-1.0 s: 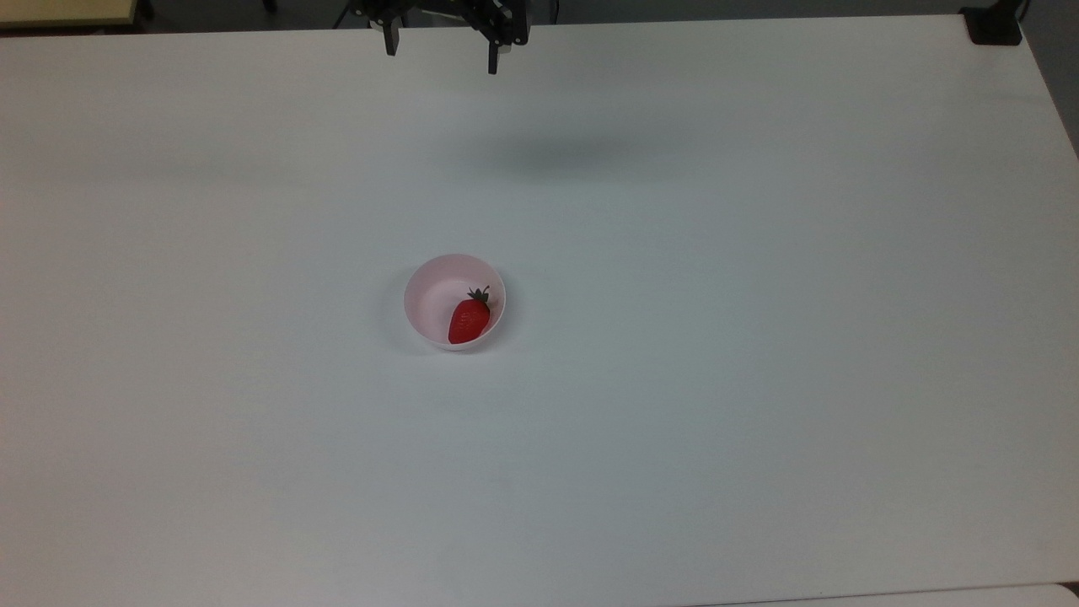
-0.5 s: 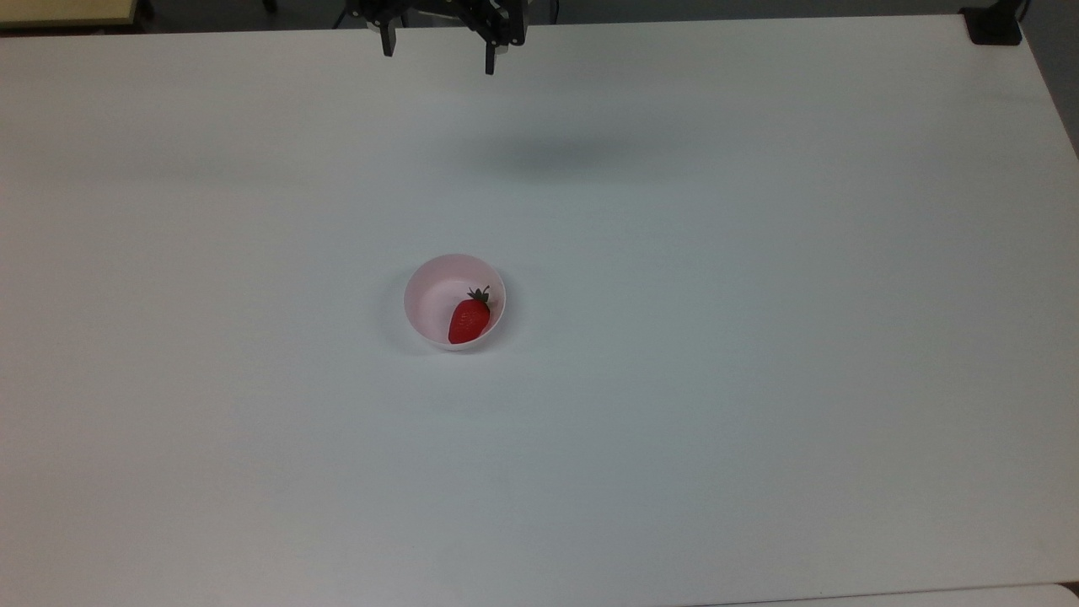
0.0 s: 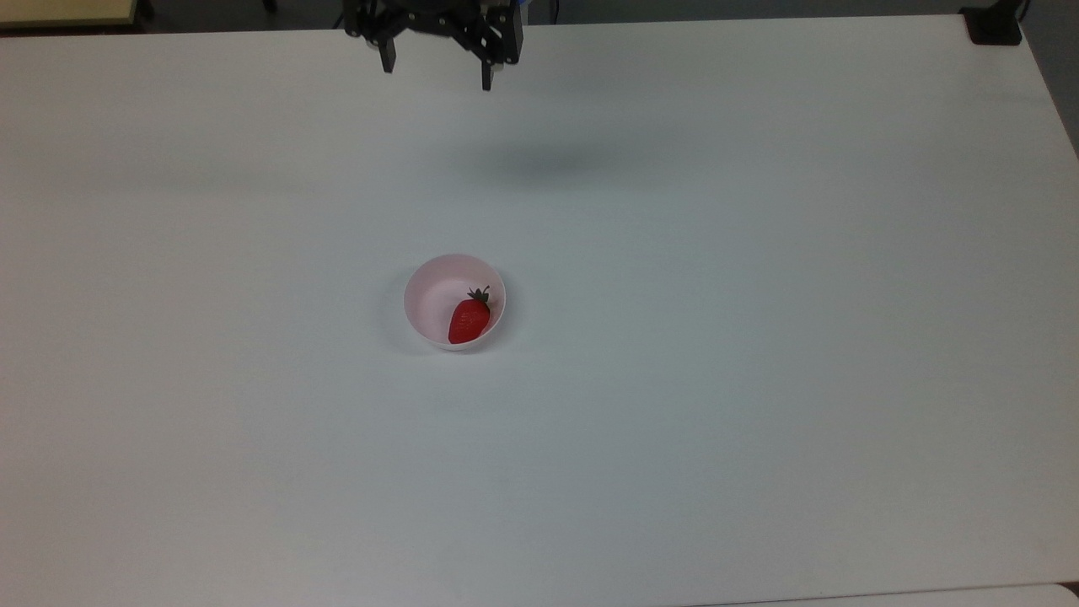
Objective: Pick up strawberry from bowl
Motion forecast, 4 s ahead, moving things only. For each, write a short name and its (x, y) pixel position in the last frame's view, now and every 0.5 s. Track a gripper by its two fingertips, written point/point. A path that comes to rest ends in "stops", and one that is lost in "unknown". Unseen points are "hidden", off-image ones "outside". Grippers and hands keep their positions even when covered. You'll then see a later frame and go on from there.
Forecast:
red strawberry: (470, 317) (470, 317) (470, 317) (470, 317) (454, 317) (418, 299) (353, 270) (276, 283) (237, 276)
gripper: (395, 67)/(483, 82) (398, 170)/(471, 203) (397, 258)/(443, 299) (438, 296)/(476, 332) (449, 312)/(473, 335) (418, 278)/(443, 299) (348, 259)/(378, 274) (259, 284)/(290, 295) (219, 268)/(292, 290)

